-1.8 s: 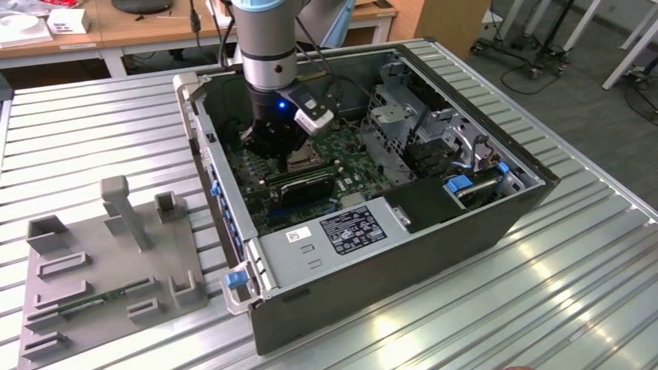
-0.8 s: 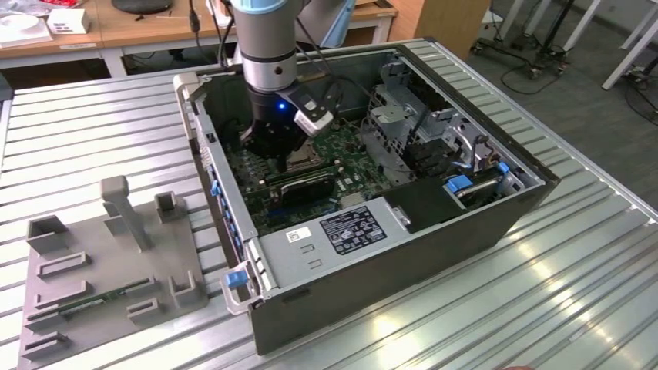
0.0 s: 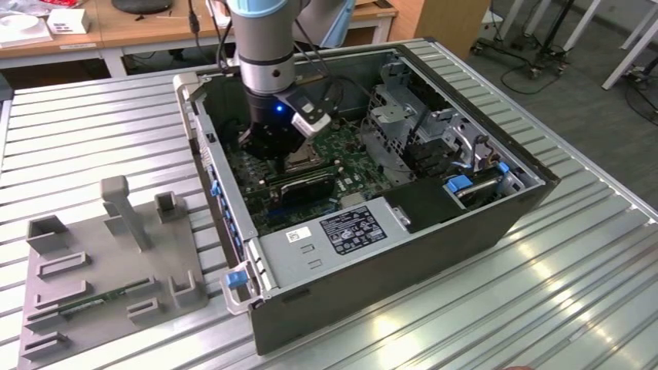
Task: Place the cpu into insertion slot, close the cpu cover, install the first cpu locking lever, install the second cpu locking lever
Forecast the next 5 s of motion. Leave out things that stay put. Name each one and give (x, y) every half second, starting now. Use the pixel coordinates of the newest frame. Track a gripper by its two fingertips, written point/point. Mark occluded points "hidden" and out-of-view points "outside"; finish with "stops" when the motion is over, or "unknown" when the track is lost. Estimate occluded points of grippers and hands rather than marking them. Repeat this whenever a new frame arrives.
gripper: (282, 174)/(282, 174) (281, 174)/(281, 174) (281, 174)/(281, 174) (281, 174)/(281, 174) (281, 173)/(281, 173) (281, 171)/(281, 171) (281, 167)/(281, 167) (281, 165)/(281, 165) (281, 164)/(281, 164) stops

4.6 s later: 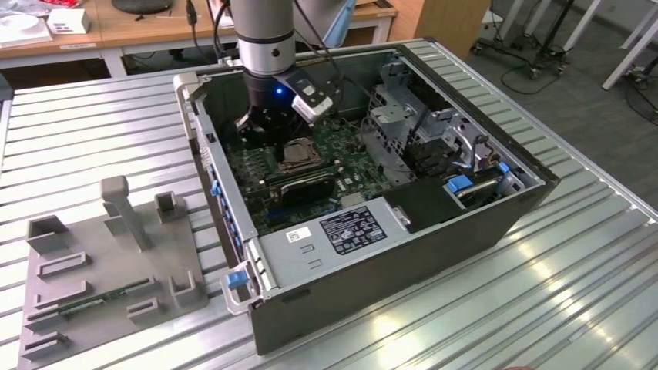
gripper: (281, 162)/(281, 162) (282, 158)/(281, 158) (282, 155)/(282, 155) (283, 153)/(282, 153) (283, 150)/(283, 150) (284, 150)/(283, 150) (285, 149)/(285, 149) (288, 148)/(287, 148) stops

